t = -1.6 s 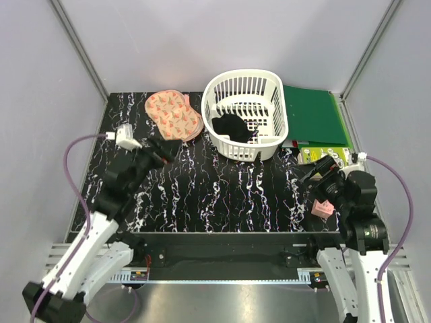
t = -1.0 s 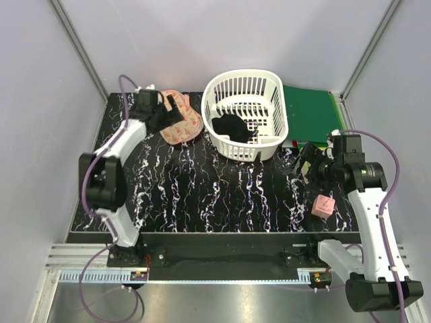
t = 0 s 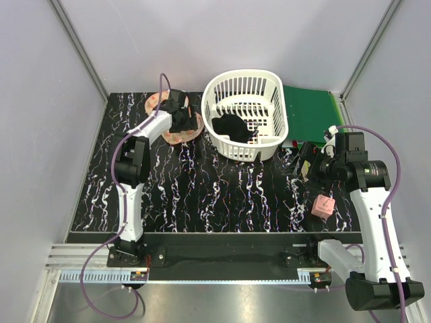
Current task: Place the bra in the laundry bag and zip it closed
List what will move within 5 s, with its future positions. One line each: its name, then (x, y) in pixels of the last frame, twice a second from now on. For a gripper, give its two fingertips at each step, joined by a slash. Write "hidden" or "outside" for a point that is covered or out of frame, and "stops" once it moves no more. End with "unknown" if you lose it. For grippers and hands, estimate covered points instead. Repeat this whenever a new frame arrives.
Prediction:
pink patterned mesh laundry bag: (174, 116) (174, 116) (174, 116) (175, 117) (175, 130) (166, 150) (167, 156) (168, 156) (163, 156) (156, 157) (146, 167)
robot's left gripper: (180, 131)/(195, 128) (180, 134)/(197, 131) (182, 133)/(195, 131) (187, 128)/(187, 128) (147, 143)/(147, 143) (115, 195)/(128, 175) (142, 168)/(160, 156) (178, 155)/(188, 153) (177, 149)/(183, 147) (170, 144)/(170, 144) (88, 183)/(103, 170)
robot's right gripper: (284, 173)/(303, 183) (284, 174)/(303, 184) (284, 174)/(303, 185) (282, 175)/(301, 186) (275, 165)/(292, 177) (267, 153)/(284, 163) (265, 146)/(284, 156) (267, 151)/(285, 161) (268, 156)/(286, 166) (267, 153)/(285, 163) (262, 148)/(280, 159)

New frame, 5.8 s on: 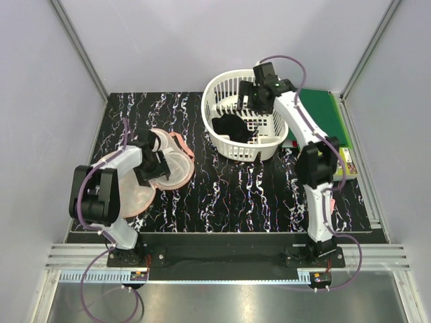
black bra: (233, 128) (233, 128) (232, 128) (232, 128) (232, 128) (232, 128) (232, 127) (243, 118) (249, 136) (246, 174) (244, 208)
robot's left gripper: (151, 185)/(167, 178) (160, 185)/(176, 179) (156, 167)/(173, 160) (158, 168)/(175, 161) (166, 174)/(183, 168) (169, 170)/(186, 165) (170, 170)/(187, 165) (171, 169)/(188, 164) (172, 177)/(189, 170) (171, 176)/(189, 169) (176, 175)/(193, 169)
robot's right gripper: (238, 110)/(258, 113) (235, 126)/(251, 126) (236, 117)/(236, 117) (250, 95)/(252, 95) (224, 120)/(244, 118) (231, 127)/(249, 125) (237, 126)/(237, 126) (242, 96)/(242, 96) (240, 128)/(240, 128) (223, 148)/(223, 148) (245, 184)/(245, 184)

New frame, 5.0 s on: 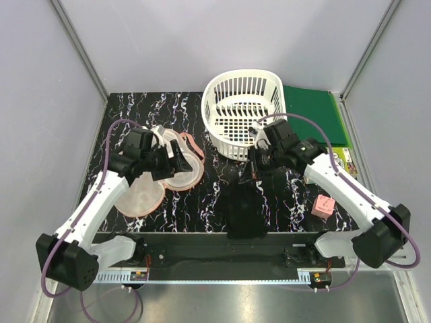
black bra: (242, 208) (256, 209) (258, 211) (256, 210) (229, 184) (176, 157) (148, 149) (170, 157) (175, 159) (174, 159) (172, 156)
robot's left gripper: (174, 175)/(192, 168) (208, 196)/(225, 194) (220, 221)/(237, 220) (235, 226)/(245, 225) (224, 197)/(224, 197) (159, 156)/(159, 156) (127, 146)/(127, 146) (164, 159)/(173, 163) (144, 160)/(167, 155) (146, 164)/(165, 156) (153, 151)/(153, 151)
robot's right gripper: (240, 181)/(240, 181) (263, 184)/(263, 184) (267, 184)/(285, 190) (267, 186)/(285, 190) (267, 185)/(286, 190) (266, 184)/(285, 189) (264, 184)/(283, 188) (261, 185)/(280, 190) (242, 174)/(260, 176) (199, 168)/(214, 166) (178, 167)/(186, 165)

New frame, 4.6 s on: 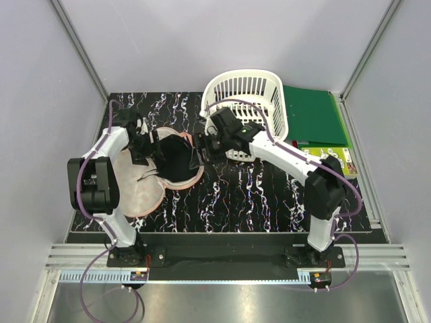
black bra: (174, 159) (170, 154) (168, 153) (169, 155) (170, 162) (170, 166) (168, 166) (165, 165) (164, 164) (167, 162) (173, 161)
robot's left gripper: (149, 164)/(163, 158) (149, 147)/(149, 147) (145, 148)/(145, 148) (148, 147)/(148, 147) (151, 154)/(151, 154) (152, 152)/(153, 151) (141, 151)/(141, 151) (133, 155)/(133, 155) (133, 154)/(133, 154) (134, 151)/(134, 151) (149, 144)/(149, 144)
robot's right gripper: (191, 168)/(205, 165) (175, 163)/(182, 162) (177, 159)/(190, 156) (181, 165)/(196, 161) (183, 163)/(195, 159) (184, 160)/(196, 157) (181, 164)/(194, 161) (176, 152)/(189, 146) (182, 159)/(190, 155) (193, 162)/(193, 162) (197, 161)/(197, 161)

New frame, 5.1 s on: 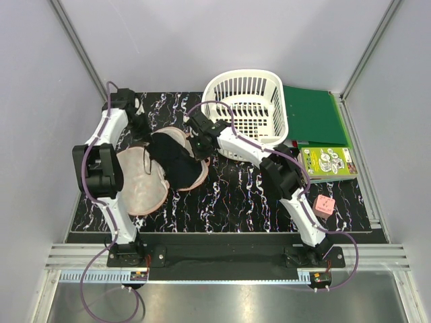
robot's left gripper: (152, 141)/(152, 141) (154, 143)/(156, 142) (144, 139)/(157, 134) (152, 150)/(153, 150) (147, 143)/(158, 140) (145, 125)/(162, 122) (159, 120)/(174, 119) (162, 134)/(175, 132) (165, 137)/(172, 136) (164, 136)/(165, 136) (162, 136)/(167, 135)
robot's right gripper: (197, 161)/(197, 161) (196, 166)/(196, 166) (195, 166)/(195, 166) (195, 168)/(196, 168) (195, 168)/(197, 168) (190, 164)/(199, 162) (193, 171)/(202, 169) (192, 171)/(202, 169) (193, 172)/(202, 170) (190, 175)/(196, 174) (181, 176)/(184, 176)

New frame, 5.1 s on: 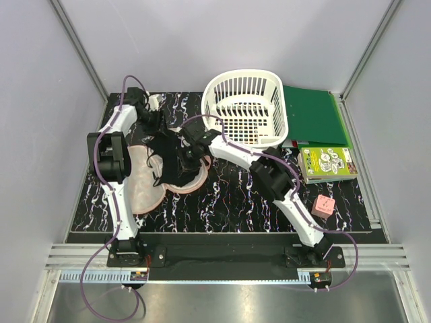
pink patterned mesh laundry bag: (156, 170) (152, 168) (152, 168) (153, 168) (155, 169) (155, 169) (154, 169) (152, 168) (162, 163) (171, 161) (173, 160)
robot's left gripper: (160, 136)/(169, 135) (143, 127)/(161, 123) (164, 159)/(171, 157) (161, 168)/(172, 164) (113, 190)/(126, 174) (108, 201)/(120, 187) (111, 194)/(112, 193) (113, 172)/(113, 172) (143, 150)/(143, 150) (181, 149)/(181, 149) (192, 151)/(192, 151)
robot's right gripper: (179, 176)/(182, 176) (177, 169)/(185, 167) (189, 156)/(194, 155) (195, 167)/(196, 167) (189, 164)/(197, 161) (190, 161)/(199, 158) (194, 162)/(204, 159) (190, 165)/(200, 164) (194, 168)/(204, 167) (209, 170)/(219, 169) (214, 168)/(224, 167)

